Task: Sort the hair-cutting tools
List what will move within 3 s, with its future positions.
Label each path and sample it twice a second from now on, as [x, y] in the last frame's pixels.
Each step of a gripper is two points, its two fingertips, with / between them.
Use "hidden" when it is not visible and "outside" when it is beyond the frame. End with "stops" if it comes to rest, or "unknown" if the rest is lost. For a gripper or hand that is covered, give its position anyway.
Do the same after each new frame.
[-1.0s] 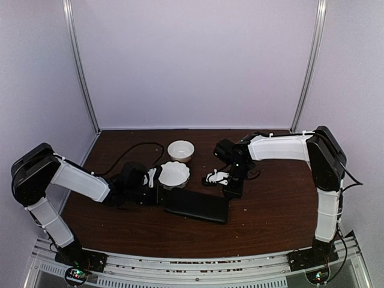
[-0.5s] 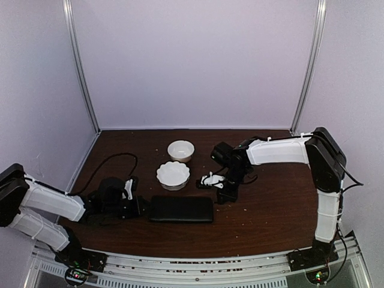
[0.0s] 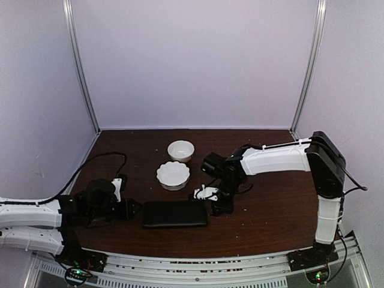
left gripper: [141, 208]/[141, 205] [153, 236]/[160, 226] [187, 241]/[191, 234] [201, 237]/[205, 231] [202, 233]/[205, 227] [157, 188]/[164, 174] [115, 146]/[121, 125]
right gripper: [213, 214]/[215, 216] [214, 212]/[216, 213] [214, 212]/[216, 213] [216, 214]/[218, 216] [222, 219]/[225, 221] [243, 174]/[258, 180] [261, 128]/[276, 142]

